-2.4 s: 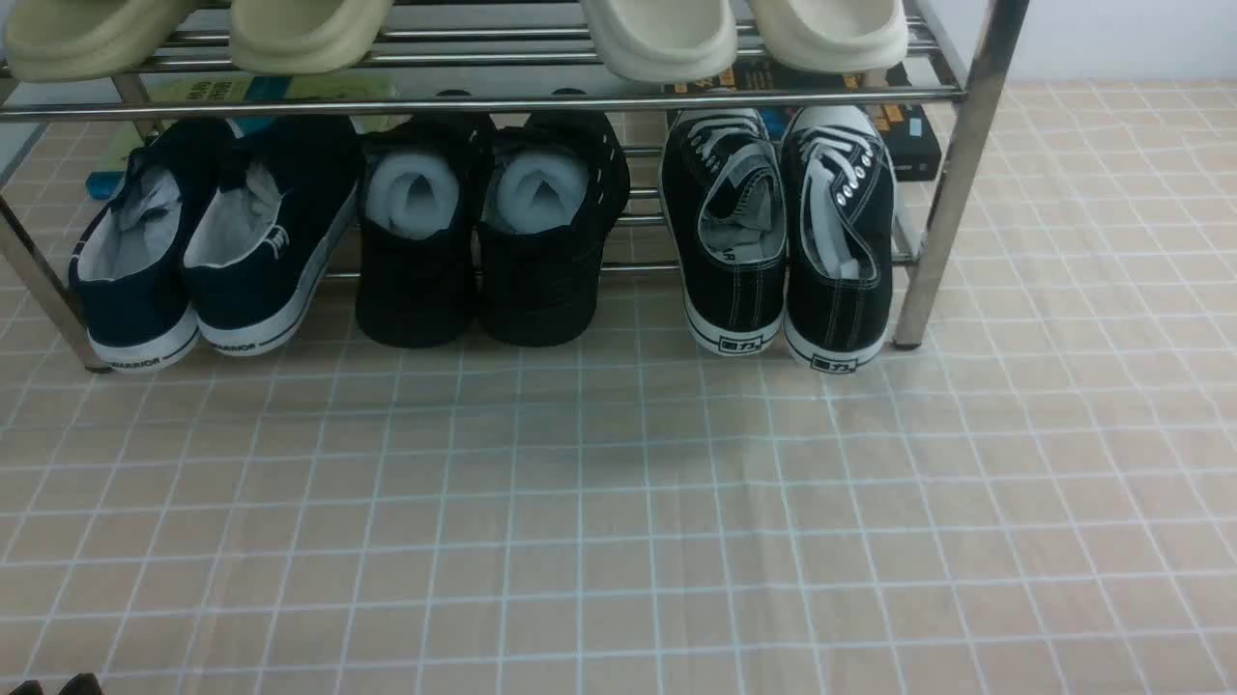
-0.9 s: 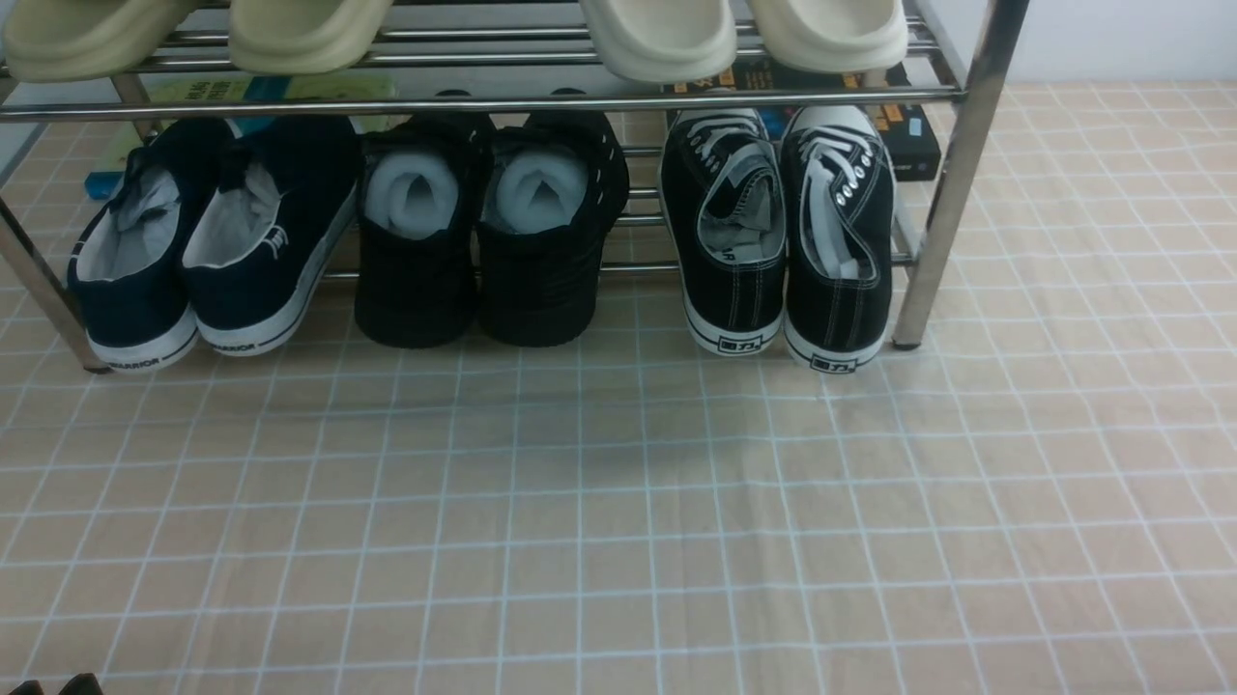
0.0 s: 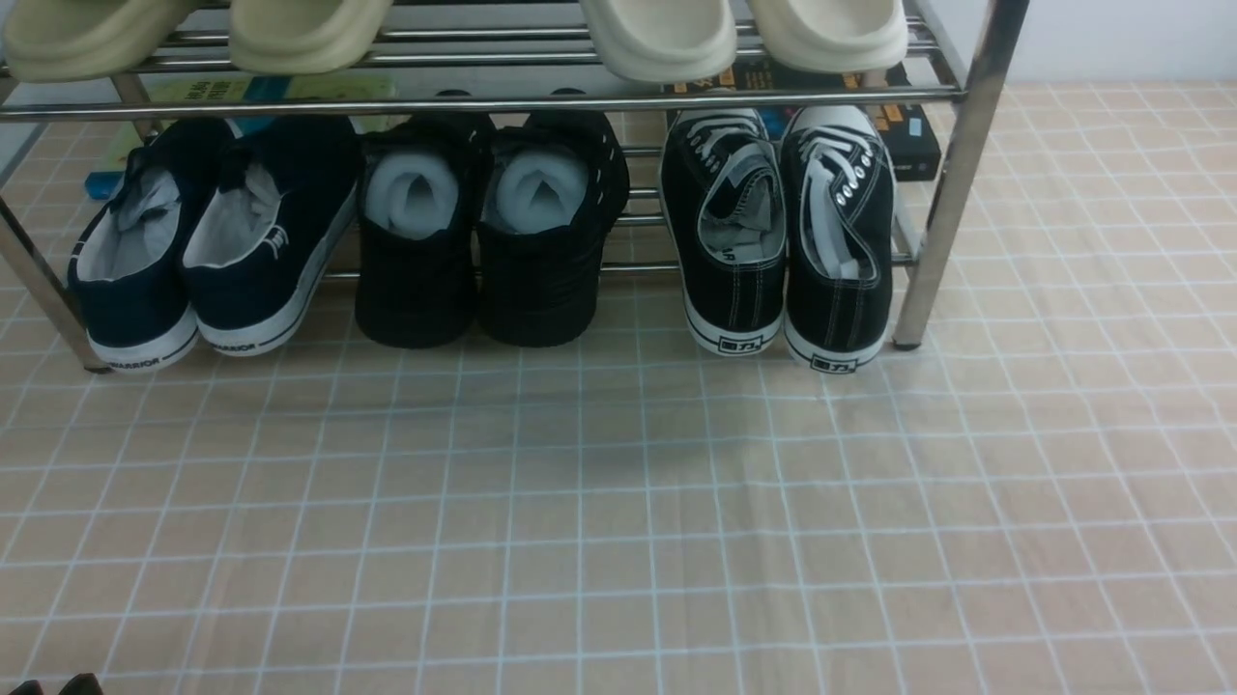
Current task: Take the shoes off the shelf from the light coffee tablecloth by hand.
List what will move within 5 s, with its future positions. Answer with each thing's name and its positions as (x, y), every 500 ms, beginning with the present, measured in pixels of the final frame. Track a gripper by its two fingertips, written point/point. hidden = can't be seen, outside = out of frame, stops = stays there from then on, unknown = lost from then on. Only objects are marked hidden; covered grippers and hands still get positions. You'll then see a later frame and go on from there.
black canvas sneaker with white laces: (725, 228) (725, 228) (725, 228) (725, 228) (725, 228) (748, 247) (771, 266) (779, 332) (756, 386) (713, 411) (684, 452)
robot's right gripper: outside (1018, 666)/(1019, 666) (797, 531)/(800, 529) (705, 279)/(747, 269) (685, 272)/(737, 251) (717, 264)/(719, 264) (743, 139)/(747, 138) (698, 445)/(702, 443) (703, 416)/(707, 414) (644, 440)/(650, 438) (630, 453)/(676, 435)

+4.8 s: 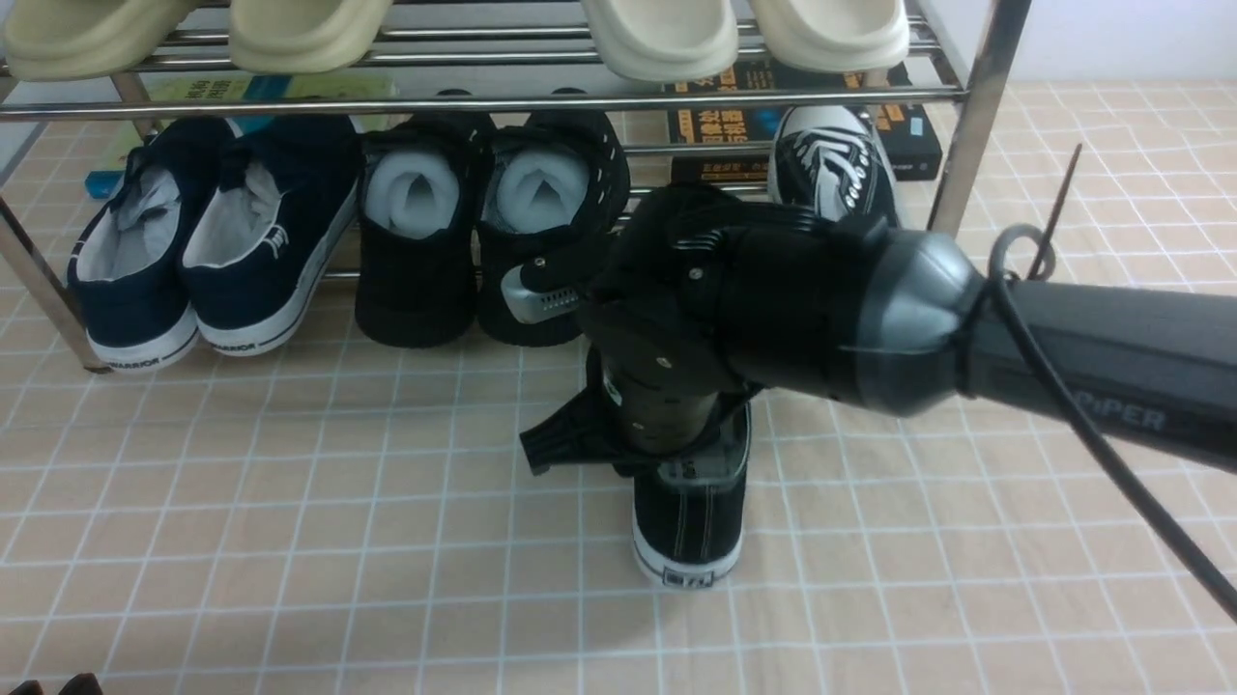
black canvas sneaker with white laces: (688, 427) (684, 452) stops
black canvas sneaker with white laces: (843, 237) (844, 237) (845, 237) (853, 242) (887, 262) (937, 385) (891, 426) (840, 407) (821, 414) stops
robot's right gripper: (639, 450)/(658, 443) (695, 301)/(703, 298) (826, 243)/(870, 232) (790, 269)/(841, 255) (823, 279)/(826, 278) (929, 445)/(933, 444) (851, 463)/(855, 462) (799, 430)/(804, 429) (744, 427)/(792, 422) (791, 216)/(792, 216) (1190, 202)/(1190, 202)

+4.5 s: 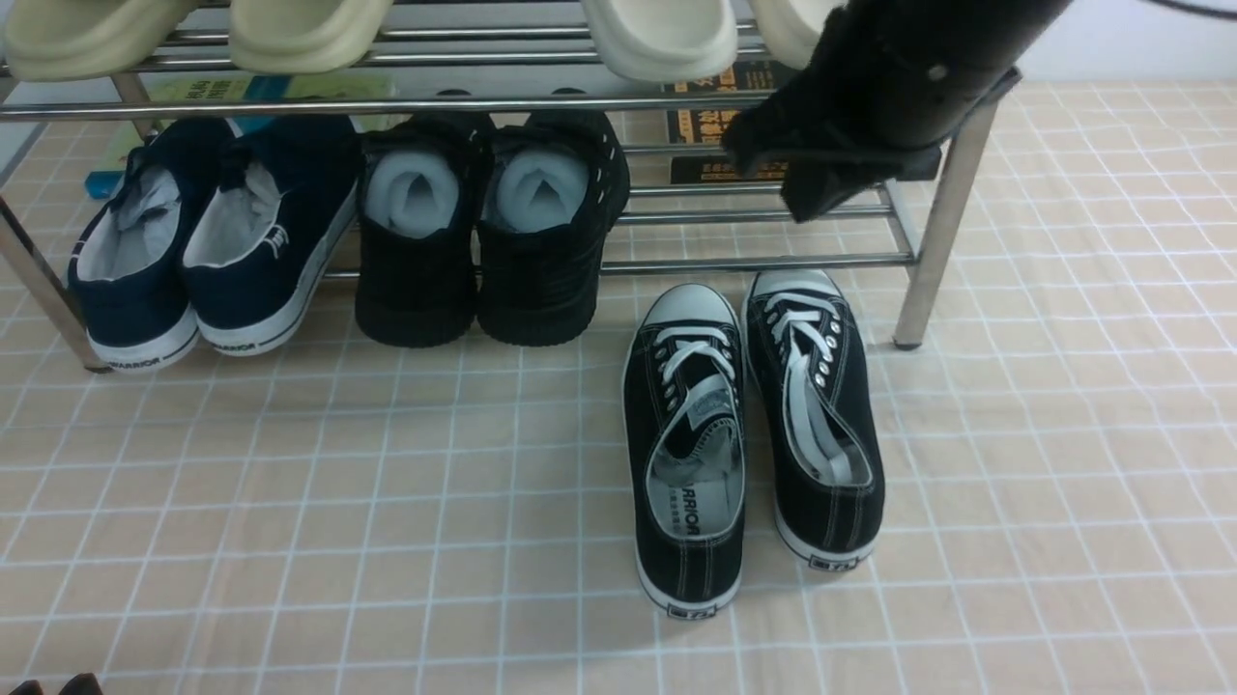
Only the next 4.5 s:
robot's right gripper: (801, 201)/(801, 201) (1214, 221)/(1214, 221) (1131, 413)/(1131, 412) (1088, 563)/(1090, 562) (1193, 564)/(1198, 562) outside outside stops

